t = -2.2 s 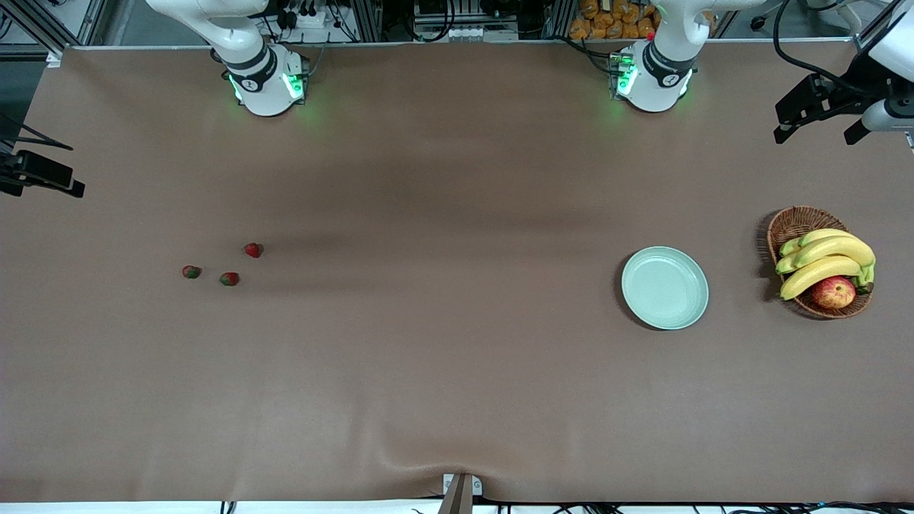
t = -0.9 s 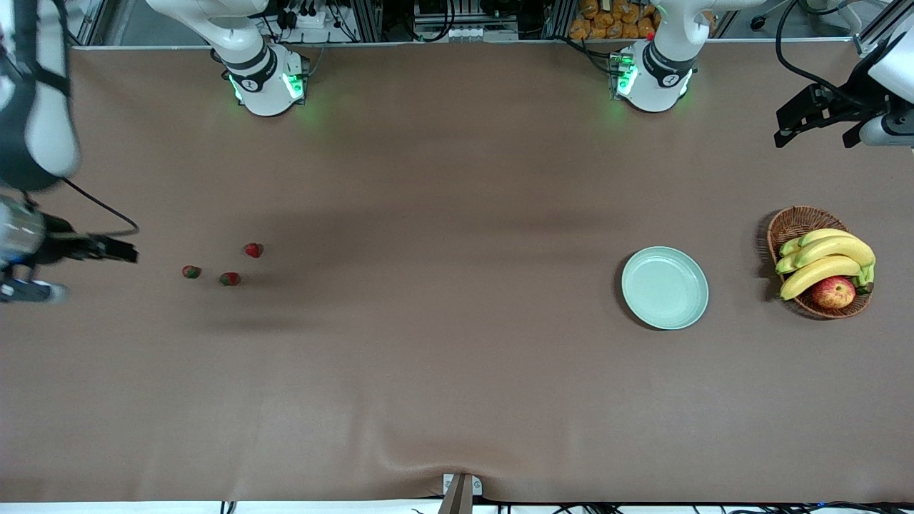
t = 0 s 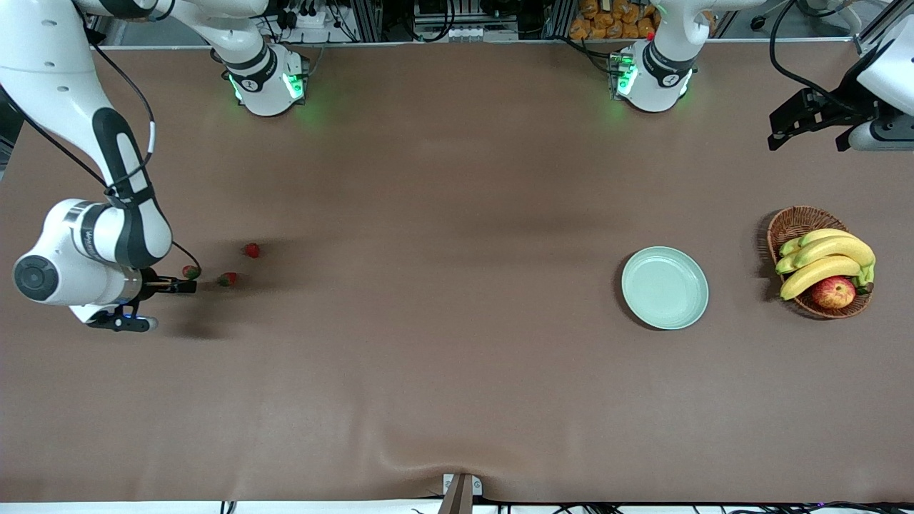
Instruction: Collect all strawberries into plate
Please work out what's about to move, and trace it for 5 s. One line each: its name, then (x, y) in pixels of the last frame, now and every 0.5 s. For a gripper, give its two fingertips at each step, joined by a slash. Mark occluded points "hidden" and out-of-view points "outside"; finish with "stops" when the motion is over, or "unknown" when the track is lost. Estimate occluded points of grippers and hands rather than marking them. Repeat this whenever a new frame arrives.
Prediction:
dark red strawberry with green top: (191, 271) (191, 272) (189, 282) (186, 293) (233, 291) (347, 273) (461, 255) (487, 261) (476, 263) (473, 263) hidden
robot's left gripper: (772, 146)/(835, 146) (768, 147)/(830, 147) (763, 146)/(825, 147) (758, 146)/(820, 147) (756, 147)/(818, 148) (751, 152)/(811, 153) (733, 167)/(790, 169) (713, 182)/(768, 185) (668, 208)/(719, 210) (559, 235)/(603, 233) (483, 246)/(524, 249)
robot's right gripper: (155, 282)/(192, 286) (167, 276)/(198, 278) (179, 271)/(196, 272) (178, 280)/(191, 280) (222, 316)/(235, 316) (388, 274)/(399, 276) (477, 254)/(487, 257) (493, 255)/(508, 259) (459, 273)/(489, 283) (319, 286)/(354, 299) (238, 284)/(277, 290)

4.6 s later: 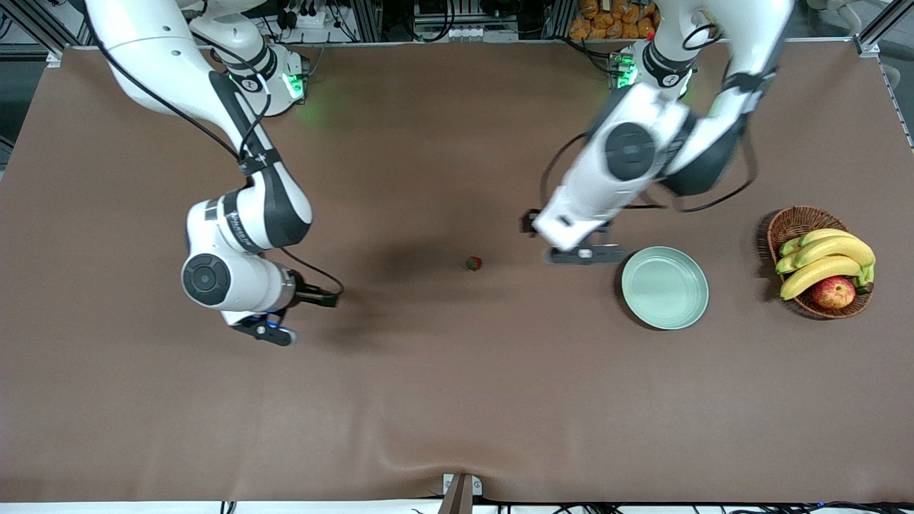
dark red strawberry with green top: (473, 263) hidden hidden hidden hidden hidden hidden hidden hidden hidden (658, 298)
bright red strawberry: hidden (253, 250) (253, 250) (253, 250) (253, 250) (259, 257) (340, 261) (432, 263) (480, 265) (490, 267) (500, 270)
robot's left gripper: (537, 234)/(581, 233) (474, 249)/(515, 253) (454, 255)/(489, 260) (461, 259)/(487, 263) (469, 263)/(481, 264) (522, 277)/(535, 277) (603, 267)/(617, 265) (653, 281)/(667, 278) (654, 294)/(672, 290) (618, 285)/(657, 275) (559, 269)/(598, 259)
robot's right gripper: (299, 286)/(335, 298) (230, 282)/(269, 287) (227, 261)/(264, 266) (225, 250)/(260, 255) (233, 246)/(259, 249) (250, 249)/(261, 251) (313, 279)/(324, 282) (445, 261)/(455, 266) (489, 262)/(499, 266) (496, 262)/(511, 268) (436, 283)/(462, 301)

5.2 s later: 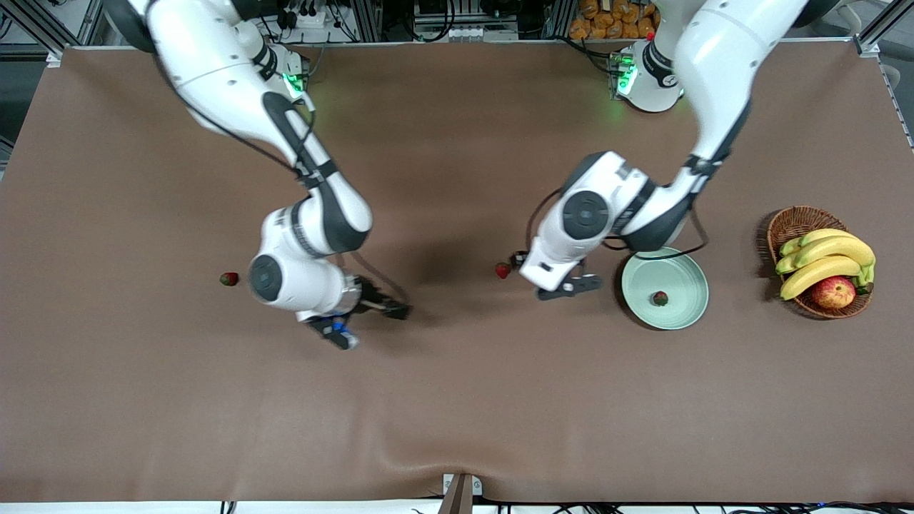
bright red strawberry: (501, 270) hidden hidden hidden (543, 288) (614, 289) (638, 286) hidden (633, 284) stops
red strawberry with green top: (228, 278) hidden (228, 278) (228, 278) (228, 278) (265, 291) (359, 288) (450, 280) (494, 284) (497, 284) hidden
robot's left gripper: (522, 266)/(561, 257) (480, 270)/(512, 264) (488, 273)/(514, 268) (496, 272)/(507, 270) (550, 290)/(563, 286) (638, 293)/(651, 290) (643, 290)/(671, 284) (606, 289)/(645, 280) (536, 279)/(573, 267) (491, 277)/(526, 268) (482, 284)/(514, 282)
robot's right gripper: (379, 292)/(408, 309) (262, 300)/(298, 308) (209, 296)/(244, 299) (209, 280)/(244, 281) (214, 278)/(237, 278) (234, 295)/(246, 294) (356, 288)/(366, 290) (464, 269)/(472, 273) (463, 273)/(484, 285) (399, 290)/(423, 306) (257, 271)/(290, 282)

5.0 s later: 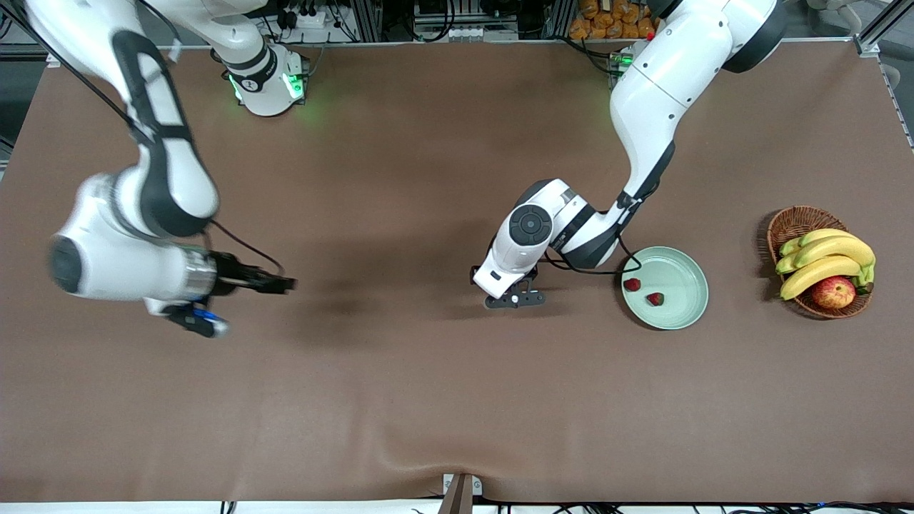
robot's left gripper: (481, 284)/(514, 281) (492, 289)/(512, 289) (517, 298)/(530, 297) (629, 291)/(643, 290) (669, 280)/(687, 279) (666, 290)/(704, 287) (696, 298)/(743, 292) (746, 257)/(804, 247) (755, 210)/(817, 199) (795, 188)/(855, 177) (779, 153)/(841, 144)
robot's right gripper: (263, 272)/(296, 284) (156, 226)/(205, 232) (73, 199)/(125, 199) (37, 195)/(91, 194) (20, 193)/(81, 192) (38, 194)/(97, 192) (52, 189)/(109, 187) (52, 184)/(109, 183) (52, 185)/(108, 184) (53, 197)/(108, 195) (45, 195)/(100, 196)

